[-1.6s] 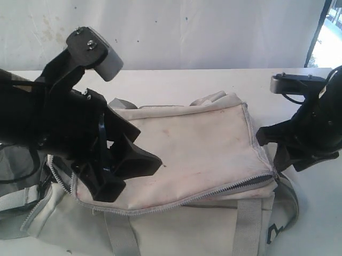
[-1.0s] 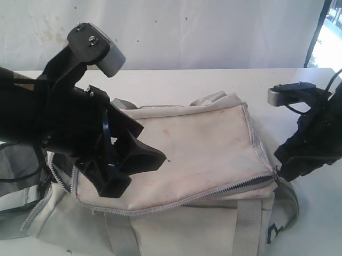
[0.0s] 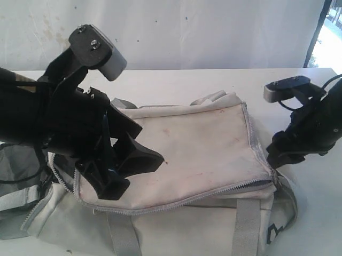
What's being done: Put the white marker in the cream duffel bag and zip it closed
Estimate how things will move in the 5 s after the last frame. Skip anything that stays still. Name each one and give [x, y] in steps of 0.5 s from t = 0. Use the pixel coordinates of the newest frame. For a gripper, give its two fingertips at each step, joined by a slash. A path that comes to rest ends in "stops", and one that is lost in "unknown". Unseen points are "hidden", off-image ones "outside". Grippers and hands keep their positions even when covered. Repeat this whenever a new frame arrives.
cream duffel bag: [159, 180] [159, 180] [159, 180] [159, 177] [160, 167] [160, 158] stops
robot's left gripper: [138, 132]/[160, 166] [149, 140]/[172, 171] [41, 118]/[82, 126] [71, 126]/[85, 128] [77, 87]/[79, 87] [77, 94]/[90, 95] [60, 86]/[91, 90] [124, 94]/[152, 101] [158, 106]/[186, 102] [165, 106]/[191, 103] [164, 111]/[190, 109]
robot's right gripper: [271, 165]/[291, 155] [259, 146]/[283, 147] [252, 141]/[275, 142] [249, 140]/[262, 142] [251, 125]/[251, 125] [240, 123]/[248, 125] [244, 146]/[261, 147] [270, 174]/[278, 164] [265, 159]/[271, 147] [258, 167]/[263, 154] [257, 167]/[257, 167]

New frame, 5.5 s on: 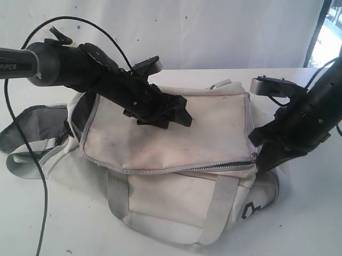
cream duffel bag: [160, 157] [160, 157] [160, 157] [160, 157] [160, 157] [160, 157] [160, 158] [160, 160] [176, 154] [179, 155] [178, 157]
robot's left gripper: [167, 125]/[192, 123] [191, 129]/[214, 137] [242, 121]/[265, 143] [232, 132]/[249, 154] [171, 139]/[194, 158] [90, 96]/[121, 113] [60, 86]/[93, 101] [80, 104]/[84, 106] [118, 57]/[119, 56] [86, 35]/[123, 41] [158, 89]/[186, 107]
robot's right gripper: [260, 166]/[260, 166] [286, 147]/[286, 147] [304, 143]/[304, 144] [289, 134]/[289, 134] [251, 111]/[270, 127] [238, 102]/[258, 112] [234, 98]/[253, 105] [234, 115]/[236, 116] [261, 125]/[263, 126] [254, 128]/[256, 130] [251, 131]/[253, 132]

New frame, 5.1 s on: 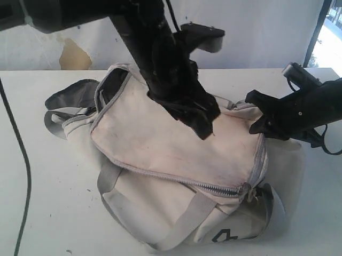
cream duffel bag: [178, 158] [178, 159] [178, 159] [177, 160] [176, 161] [173, 162] [171, 163] [172, 161] [173, 161] [176, 164] [180, 167]
robot's left gripper: [177, 112]/[205, 132] [255, 148]/[268, 191] [259, 188]/[252, 220] [244, 186]/[233, 214] [252, 190]/[244, 220] [243, 199]/[238, 215] [237, 201]/[232, 217] [226, 204]/[225, 207] [245, 177]/[245, 181] [267, 156]/[269, 159] [240, 193]/[241, 196]
robot's right gripper: [251, 131]/[253, 133] [251, 133]/[253, 134] [252, 135]/[254, 136] [252, 136]/[254, 137] [250, 138]/[252, 139] [248, 141]/[249, 142] [248, 141]/[249, 142] [248, 141]/[250, 142] [253, 139]/[254, 139] [263, 143]/[265, 143] [264, 143]/[266, 144]

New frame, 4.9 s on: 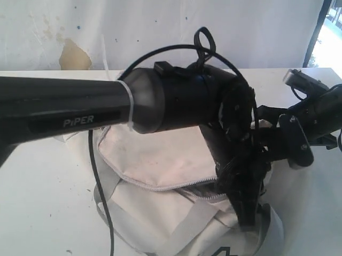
robot's left gripper: [248, 192]/[249, 195] [236, 187]/[236, 205] [246, 197]/[246, 201] [261, 195]/[261, 196] [247, 184]/[248, 185] [229, 179]/[230, 180] [211, 166]/[212, 167] [183, 158]/[183, 159] [222, 148]/[223, 149] [222, 147]/[223, 148] [213, 159]/[214, 160]
robot's right gripper: [265, 143]/[266, 143] [264, 144]/[266, 145] [264, 144]/[266, 145] [264, 145]/[266, 145] [265, 145]/[267, 146] [274, 145]/[276, 146] [273, 146]/[275, 147] [277, 148]/[279, 149] [271, 130]/[297, 147] [288, 169]/[293, 166] [258, 190]/[265, 158]

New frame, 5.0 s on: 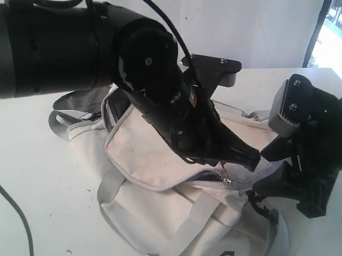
cream duffel bag: [184, 170] [184, 170] [184, 169] [184, 169] [184, 169] [183, 167] [183, 165] [182, 163] [180, 158] [172, 148] [171, 148]
robot's left gripper: [213, 159]/[214, 160] [210, 140]/[212, 141] [207, 133]/[208, 133] [220, 136]/[221, 136] [221, 138]/[223, 138] [221, 139]/[223, 138] [191, 125]/[192, 125] [150, 124]/[152, 124] [82, 86]/[83, 86] [45, 69]/[46, 69] [40, 77]/[42, 77]
robot's right gripper: [258, 190]/[265, 158] [239, 176]/[247, 148] [238, 177]/[245, 149] [241, 186]/[246, 156] [238, 181]/[245, 151] [235, 177]/[238, 161] [237, 163]/[238, 159] [242, 157]/[242, 154] [244, 159]/[245, 155] [263, 137]/[265, 134] [288, 136]/[290, 134]

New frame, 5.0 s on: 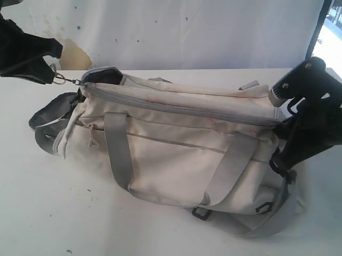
cream duffel bag: [171, 148] [162, 150] [141, 152] [139, 154] [139, 154] [139, 154] [139, 154] [139, 155] [140, 156] [141, 158] [144, 171]
robot's left gripper: [40, 77]/[42, 77] [28, 88]/[29, 88] [18, 69]/[19, 69] [25, 69]/[26, 70] [28, 68]/[29, 68] [28, 68]/[29, 68] [27, 68]/[28, 68] [26, 69]/[27, 68] [34, 73]/[35, 72] [38, 68]/[39, 68] [27, 41]/[27, 41]
robot's right gripper: [288, 136]/[290, 134] [274, 144]/[277, 142] [265, 140]/[290, 126] [190, 128]/[214, 118] [126, 122]/[155, 106] [81, 119]/[111, 101] [58, 121]/[86, 99] [64, 118]/[74, 111] [72, 134]/[74, 132] [80, 139]/[82, 137] [78, 162]/[79, 161]

